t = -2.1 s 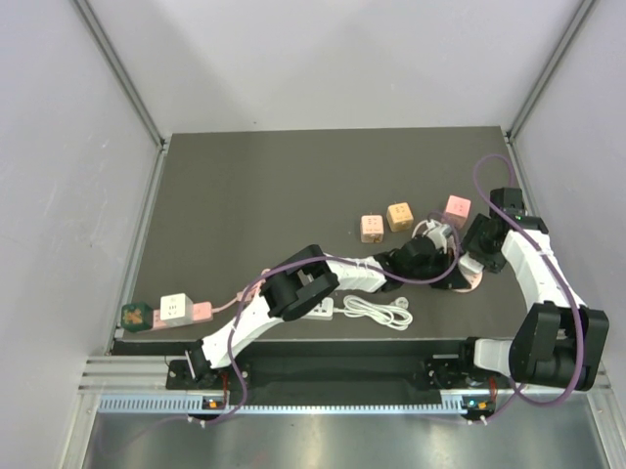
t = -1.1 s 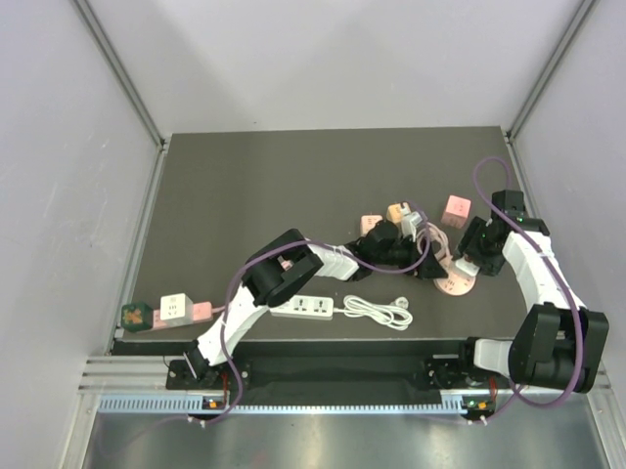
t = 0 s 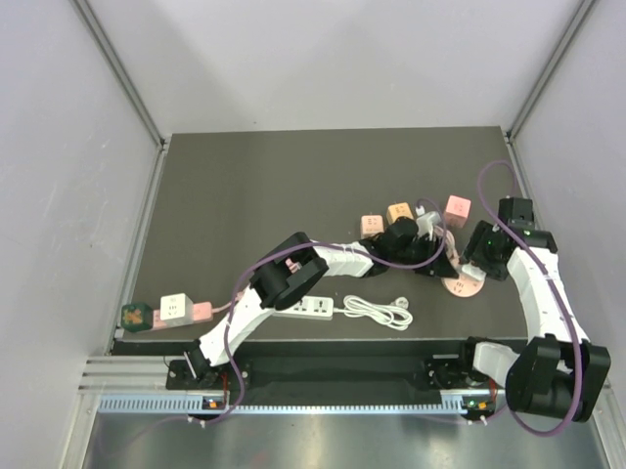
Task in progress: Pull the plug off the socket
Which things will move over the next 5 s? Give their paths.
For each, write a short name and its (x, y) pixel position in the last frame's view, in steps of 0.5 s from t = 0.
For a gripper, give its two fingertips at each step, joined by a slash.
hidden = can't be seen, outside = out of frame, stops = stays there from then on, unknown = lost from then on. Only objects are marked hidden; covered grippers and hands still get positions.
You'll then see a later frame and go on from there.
round pink socket: (463, 278) (466, 279) (467, 280) (467, 275) (464, 266) (463, 270) (462, 275) stops
white cube plug with print: (474, 270) (478, 271) (480, 271) (484, 263) (492, 249) (488, 248) (469, 239) (426, 221) (374, 208) (341, 223) hidden
robot's left gripper: (447, 273)/(455, 274) (450, 273)/(458, 275) (451, 274)/(459, 276) (456, 272)/(464, 274) (446, 264)/(455, 263) (444, 271)/(456, 273) (422, 274)/(439, 282) (403, 255)/(420, 264) (294, 263)/(315, 265) (250, 290)/(272, 285) (243, 284)/(268, 277)
robot's right gripper: (464, 263)/(483, 272) (468, 263)/(487, 273) (470, 265)/(489, 276) (473, 262)/(493, 272) (487, 240)/(507, 251) (480, 240)/(500, 251) (469, 238)/(489, 248) (417, 221)/(436, 226) (364, 207)/(383, 209) (335, 229)/(353, 226) (330, 228)/(348, 225)

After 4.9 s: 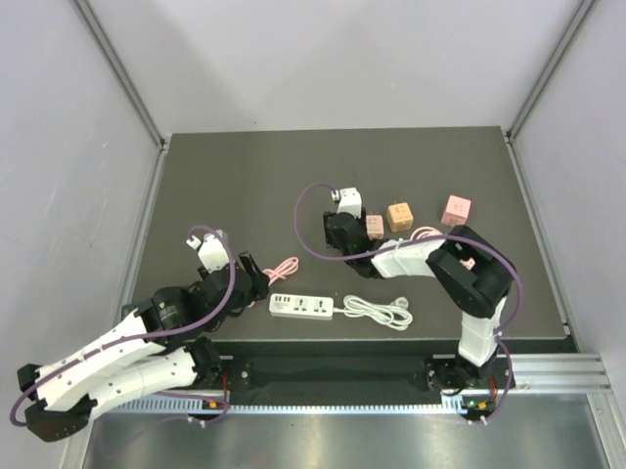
plain white cube plug: hidden hidden (176, 309) (176, 309) (176, 309) (177, 309) (176, 307) (183, 303) (186, 293) (212, 266) (212, 262)
pink power strip: hidden hidden (172, 317) (172, 317) (172, 317) (173, 316) (172, 315) (177, 311) (180, 300) (206, 273) (206, 269)
dark green cube plug: (137, 317) (137, 317) hidden hidden hidden hidden hidden hidden hidden hidden (177, 261)
robot's left gripper: (242, 284)/(267, 278) (242, 281)/(267, 273) (225, 260)/(251, 250) (190, 244)/(213, 230) (185, 239)/(208, 226) (184, 240)/(207, 227) (187, 240)/(211, 227) (187, 243)/(212, 230) (194, 245)/(222, 232) (185, 235)/(217, 219) (181, 241)/(211, 219)
robot's right gripper: (332, 228)/(350, 226) (323, 227)/(347, 223) (302, 212)/(332, 203) (227, 260)/(242, 234) (205, 310)/(208, 289) (206, 318)/(207, 304) (202, 315)/(204, 302) (202, 309)/(205, 296) (210, 299)/(214, 287) (238, 278)/(245, 261) (252, 274)/(263, 249)

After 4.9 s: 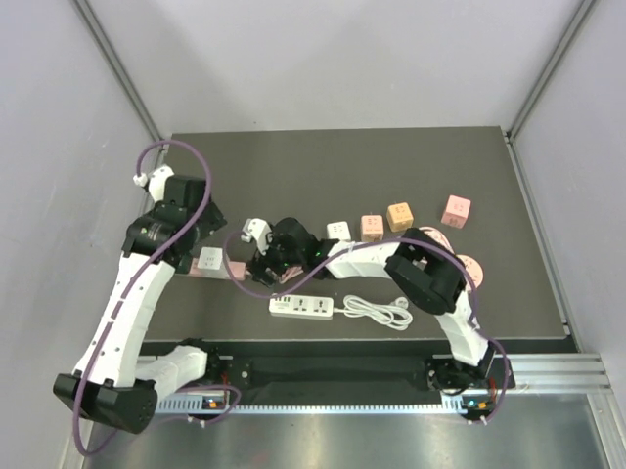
plain white cube plug: (212, 262) (213, 262) (215, 263) (217, 263) (217, 263) (216, 264) (214, 265) (211, 264) (207, 267) (204, 272) (211, 279)
robot's left gripper: (183, 239)/(213, 220) (201, 265)/(222, 239) (207, 273)/(222, 245) (209, 274)/(219, 250) (210, 273)/(218, 251) (208, 273)/(216, 252) (206, 273)/(215, 252) (202, 272)/(211, 251) (200, 273)/(210, 253) (191, 271)/(207, 242) (182, 274)/(199, 245)
robot's right gripper: (253, 277)/(264, 252) (239, 269)/(250, 247) (238, 270)/(241, 264) (233, 270)/(233, 270) (230, 269)/(230, 269) (227, 275)/(227, 275) (227, 275)/(227, 275) (223, 273)/(223, 273) (226, 278)/(226, 278) (229, 284)/(229, 284) (238, 291)/(240, 289)

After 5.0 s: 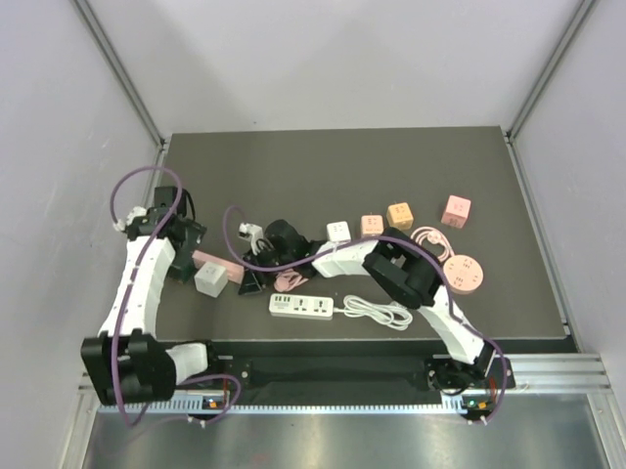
plain white cube plug: (211, 279) (211, 279) (211, 279) (218, 273) (222, 269) (224, 268) (221, 269) (216, 267) (210, 270) (210, 268) (206, 261)
robot's left gripper: (180, 273)/(196, 243) (177, 275)/(193, 247) (180, 278)/(197, 250) (184, 280)/(206, 252) (204, 281)/(225, 253) (214, 286)/(230, 258) (215, 277)/(226, 256) (206, 276)/(219, 255) (200, 280)/(214, 260) (203, 279)/(216, 259) (212, 271)/(224, 251)
robot's right gripper: (239, 292)/(242, 289) (224, 270)/(235, 254) (234, 279)/(244, 267) (234, 279)/(237, 276) (243, 277)/(245, 276) (241, 277)/(244, 276) (239, 276)/(242, 276) (229, 277)/(232, 277) (225, 282)/(228, 282) (226, 282)/(230, 282) (230, 278)/(233, 278)

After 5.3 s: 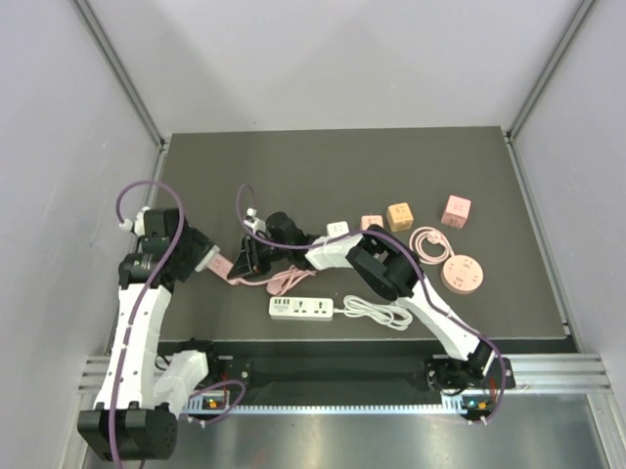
plain white cube plug: (202, 257) (201, 251) (243, 245) hidden hidden hidden (298, 239) stops
pink power strip: (207, 260) (209, 264) (209, 266) (209, 266) (209, 266) (209, 266) (209, 266) (209, 266) (209, 266) (210, 267) (216, 272)
robot's left gripper: (193, 264)/(209, 245) (182, 260)/(201, 243) (225, 254)/(242, 239) (281, 237)/(300, 228) (293, 223)/(313, 219) (290, 225)/(311, 221) (285, 230)/(315, 224) (228, 224)/(259, 208) (155, 250)/(184, 224) (153, 259)/(183, 233) (177, 258)/(208, 236)
robot's right gripper: (230, 278)/(234, 278) (225, 270)/(238, 265) (271, 216)/(291, 209) (359, 211)/(383, 211) (361, 198)/(384, 197) (358, 196)/(380, 195) (355, 201)/(376, 200) (331, 202)/(353, 197) (235, 250)/(255, 227) (210, 286)/(227, 264) (221, 281)/(225, 276)

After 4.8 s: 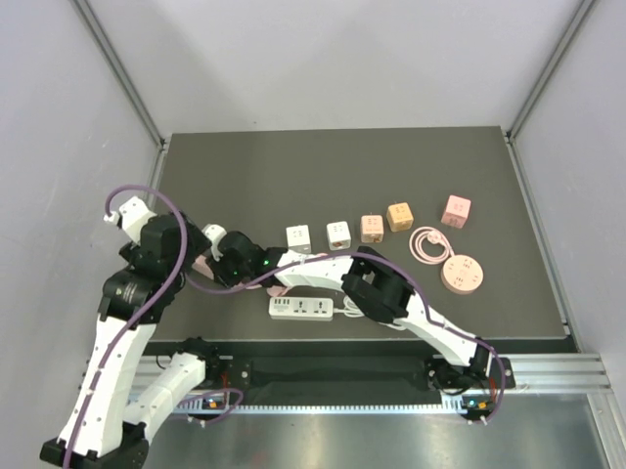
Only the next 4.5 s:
pink power strip: (210, 269) (228, 278) (227, 277) (226, 274) (231, 275) (233, 273) (233, 269) (231, 269) (229, 270) (229, 274)
robot's left gripper: (166, 258)/(197, 235) (190, 266)/(221, 242) (195, 266)/(221, 240) (206, 239)/(233, 217) (149, 252)/(175, 221) (173, 269)/(200, 240) (179, 280)/(204, 249) (183, 284)/(205, 254) (191, 270)/(204, 250) (188, 273)/(204, 253)
robot's right gripper: (217, 279)/(221, 274) (239, 286)/(243, 282) (236, 291)/(237, 288) (235, 282)/(239, 278) (239, 282)/(242, 279) (241, 281)/(243, 279) (240, 278)/(242, 275) (239, 277)/(240, 274) (237, 279)/(237, 277) (213, 277)/(216, 266)

